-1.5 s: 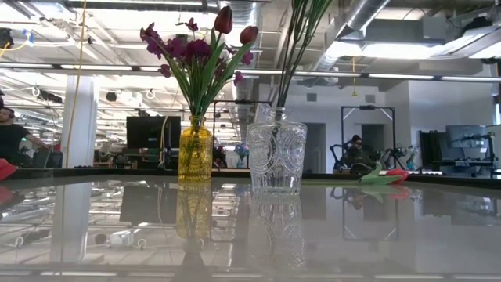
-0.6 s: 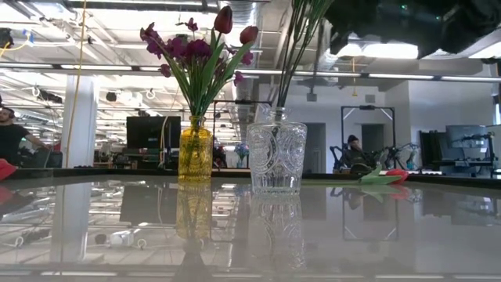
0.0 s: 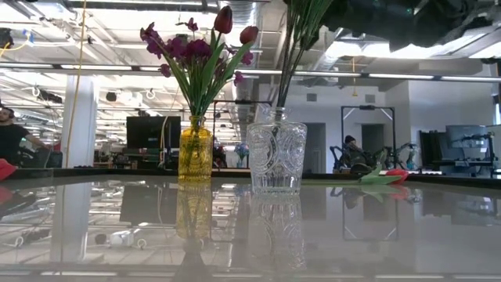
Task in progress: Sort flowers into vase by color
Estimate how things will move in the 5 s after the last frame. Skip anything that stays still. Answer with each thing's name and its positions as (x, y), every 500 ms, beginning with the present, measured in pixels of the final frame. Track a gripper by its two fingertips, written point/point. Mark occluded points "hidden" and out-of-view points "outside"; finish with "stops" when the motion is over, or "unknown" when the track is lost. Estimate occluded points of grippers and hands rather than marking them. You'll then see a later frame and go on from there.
bunch of small red flowers: (297, 38) (295, 39) (293, 40) (291, 42) (289, 43) (283, 45) (277, 49) (274, 51) stops
robot's right gripper: outside outside outside (257, 11)/(257, 12) (257, 18)/(256, 20) (265, 21)/(258, 35) (287, 48)/(271, 64) (338, 88)/(323, 101) (342, 139)/(350, 150) (335, 151)/(356, 156) (347, 151)/(374, 156)

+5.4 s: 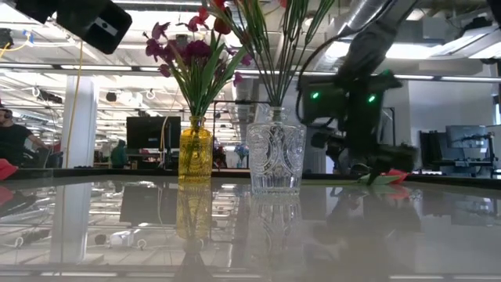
red tulip with green leaves: (368, 179) (361, 178) (371, 142) (361, 66) (350, 11) (338, 19) (339, 9) hidden (300, 25) (286, 27) (278, 27)
robot's right gripper: (348, 184)/(373, 192) (356, 188)/(358, 188) (380, 144)/(380, 144) (358, 61)/(358, 61) (362, 12)/(362, 12) (364, 37)/(364, 37) (352, 9)/(352, 9) outside outside outside outside

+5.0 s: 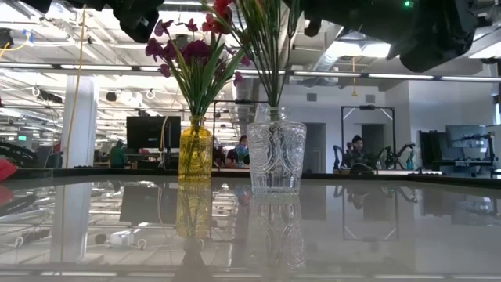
red tulip with green leaves: (278, 27) (274, 27) (270, 30) (265, 32) (265, 38) stops
red tulip with green leaves: (4, 169) (4, 169) (4, 169) (4, 169) (4, 169) (4, 169) (4, 169) (4, 169) (4, 169) (27, 172) hidden
robot's left gripper: outside outside outside outside outside (78, 88)/(77, 55) outside outside outside outside (70, 72)/(70, 72)
robot's right gripper: outside outside (249, 13)/(249, 13) (257, 15)/(261, 18) (293, 17)/(294, 28) (349, 27)/(341, 45) (384, 40)/(368, 59) (407, 57)/(388, 74) (436, 53)/(408, 71) (475, 38)/(438, 63) (485, 27)/(444, 56)

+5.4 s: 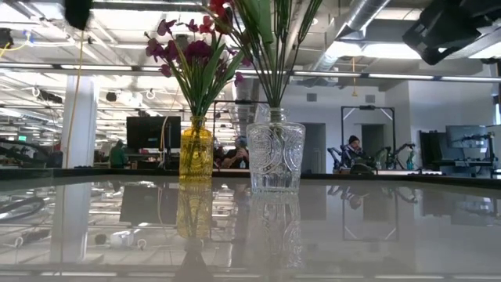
red tulip with green leaves: (265, 39) (269, 38) (271, 37) (271, 37) (272, 37) (273, 38) stops
red tulip with green leaves: hidden hidden (270, 17) (271, 27) (273, 34) (275, 35) stops
robot's left gripper: outside outside outside outside (284, 24)/(284, 24) (284, 44)/(285, 43) (223, 73)/(222, 63) (164, 80)/(162, 74) (170, 89)/(166, 83) (148, 92)/(144, 86) (140, 101)/(136, 96)
robot's right gripper: (466, 15)/(430, 45) (473, 23)/(436, 52) (471, 65)/(433, 84) (471, 70)/(433, 88) (471, 69)/(432, 87) (472, 70)/(433, 88) (451, 74)/(419, 91) (405, 65)/(385, 76) (361, 86)/(360, 87) (367, 98)/(367, 98) (365, 106)/(365, 106)

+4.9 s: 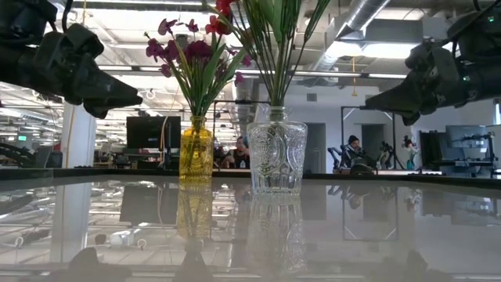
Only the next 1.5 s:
robot's left gripper: (140, 100)/(136, 94) (133, 125)/(131, 120) stops
robot's right gripper: (366, 104)/(366, 104) (366, 113)/(366, 115) (369, 122)/(369, 123) (369, 124)/(369, 125)

